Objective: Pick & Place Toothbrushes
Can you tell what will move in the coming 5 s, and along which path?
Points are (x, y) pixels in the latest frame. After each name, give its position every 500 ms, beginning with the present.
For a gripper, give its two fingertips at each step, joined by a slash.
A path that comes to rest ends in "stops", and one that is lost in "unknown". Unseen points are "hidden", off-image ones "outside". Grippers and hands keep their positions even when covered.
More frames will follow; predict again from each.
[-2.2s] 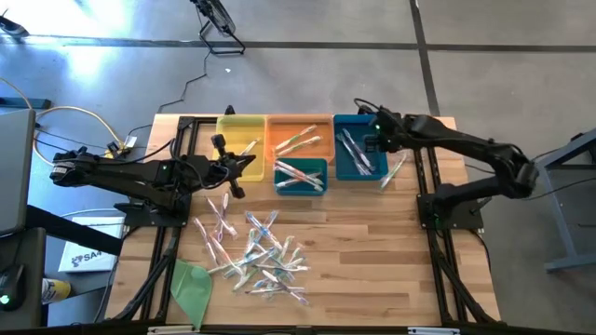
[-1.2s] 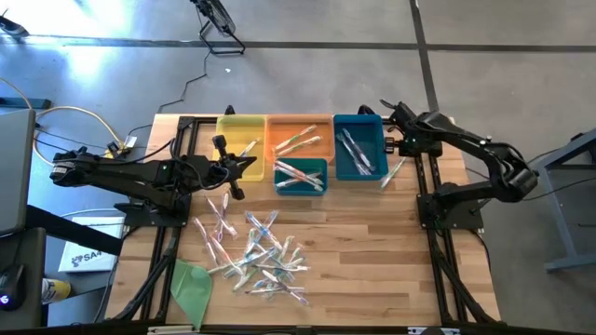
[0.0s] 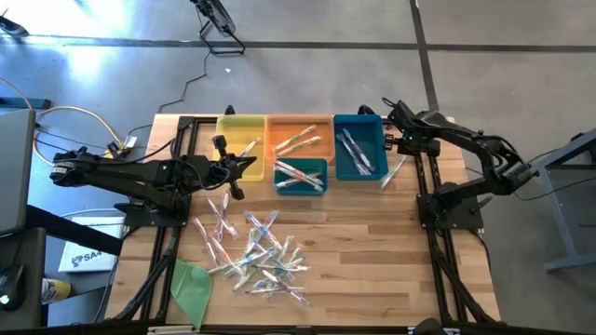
wrapped green toothbrush: (394, 172) (394, 172) (394, 172) (394, 172) (394, 172) (394, 172) (394, 172) (394, 172) (393, 174) (390, 179) (387, 198)
robot's right gripper: (405, 154)/(405, 154) (395, 156)/(401, 158) (402, 153)/(403, 153) (398, 161)/(398, 161) (393, 169)/(393, 169) (396, 159)/(396, 159) (405, 154)/(405, 154) (403, 157)/(403, 157) (401, 161)/(401, 161) (395, 170)/(395, 170) (393, 183)/(393, 183)

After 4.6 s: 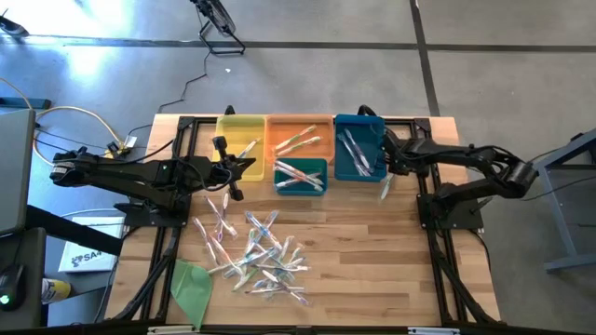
wrapped green toothbrush: (389, 180) (387, 201) (382, 214) (378, 228) (374, 239) stops
robot's right gripper: (394, 172)/(395, 172) (392, 185)/(392, 185) (385, 203)/(385, 203) (368, 214)/(368, 214) (355, 221)/(355, 221) (364, 201)/(364, 201) (367, 204)/(367, 204) (365, 208)/(365, 208) (362, 207)/(364, 206) (361, 207)/(369, 205) (363, 213)/(371, 211)

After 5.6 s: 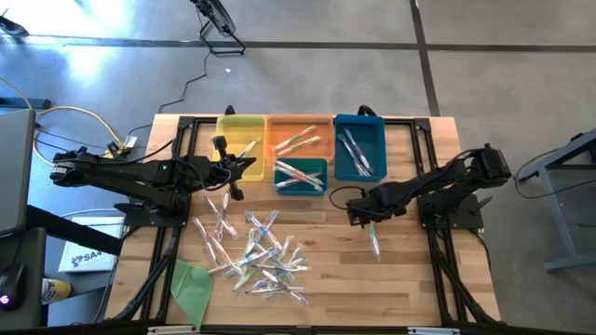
wrapped green toothbrush: (373, 239) (375, 238) (374, 237) (362, 225) (343, 197) (329, 167) (313, 137) (311, 126) (313, 125) (313, 132) (311, 140)
robot's left gripper: (257, 159)/(257, 159) (256, 158)/(256, 158) (256, 158)/(256, 158) (256, 158)/(256, 158) (255, 152)/(255, 152) (252, 146)/(252, 146) stops
robot's right gripper: (366, 217)/(374, 215) (369, 216)/(372, 215) (370, 216)/(370, 215) (353, 208)/(353, 208) (332, 186)/(333, 186) (323, 154)/(323, 154) (308, 122)/(308, 122) (302, 113)/(302, 113) (304, 116)/(305, 116) (303, 126)/(304, 126) (304, 132)/(305, 130)

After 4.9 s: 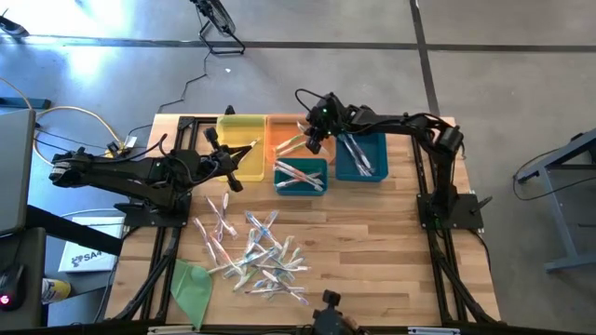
robot's left gripper: (252, 146)/(252, 146) (252, 146)/(252, 146) (252, 146)/(252, 146) (253, 147)/(253, 147) (253, 148)/(253, 148) (254, 150)/(254, 150) (254, 151)/(254, 151) (255, 153)/(255, 153) (256, 154)/(256, 154) (256, 154)/(256, 154) (261, 175)/(261, 175)
robot's right gripper: (305, 133)/(305, 132) (301, 133)/(304, 128) (296, 130)/(299, 123) (294, 127)/(297, 120) (292, 136)/(293, 133) (289, 142)/(289, 142) (296, 155)/(296, 155) (329, 157)/(329, 156) (348, 164)/(348, 164) stops

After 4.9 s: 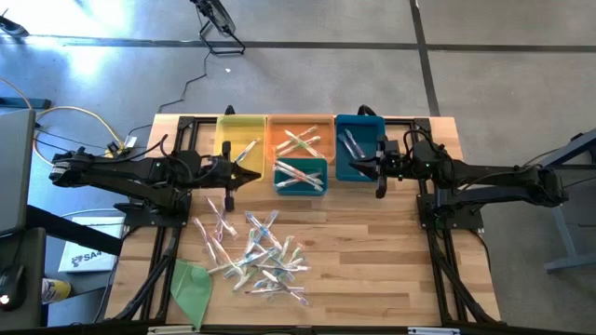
robot's left gripper: (262, 175)/(262, 175) (264, 174)/(264, 174) (270, 187)/(270, 187) (250, 215)/(250, 215) (241, 225)/(241, 225) (232, 220)/(234, 221) (225, 233)/(235, 235) (226, 231)/(239, 233) (222, 228)/(235, 230) (232, 232)/(244, 234) (241, 232)/(248, 234)
robot's right gripper: (349, 163)/(349, 163) (350, 156)/(350, 156) (350, 156)/(350, 156) (348, 158)/(348, 158) (343, 161)/(343, 161) (344, 156)/(344, 156) (342, 165)/(342, 165) (342, 168)/(342, 168) (342, 171)/(342, 171) (342, 174)/(342, 174) (342, 178)/(342, 178)

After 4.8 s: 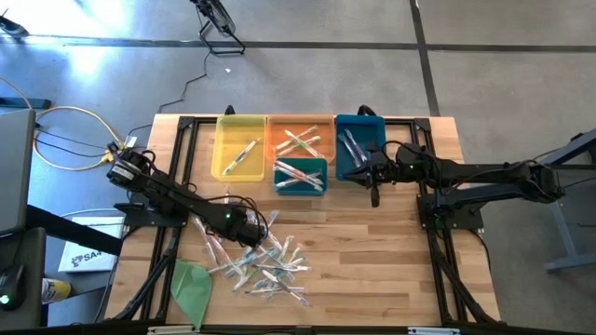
robot's left gripper: (235, 232)/(246, 234) (252, 231)/(256, 232) (250, 232)/(253, 233) (249, 233)/(253, 234) (245, 234)/(253, 237) (242, 231)/(250, 234) (245, 216)/(253, 218) (243, 216)/(252, 217) (244, 220)/(252, 221) stops

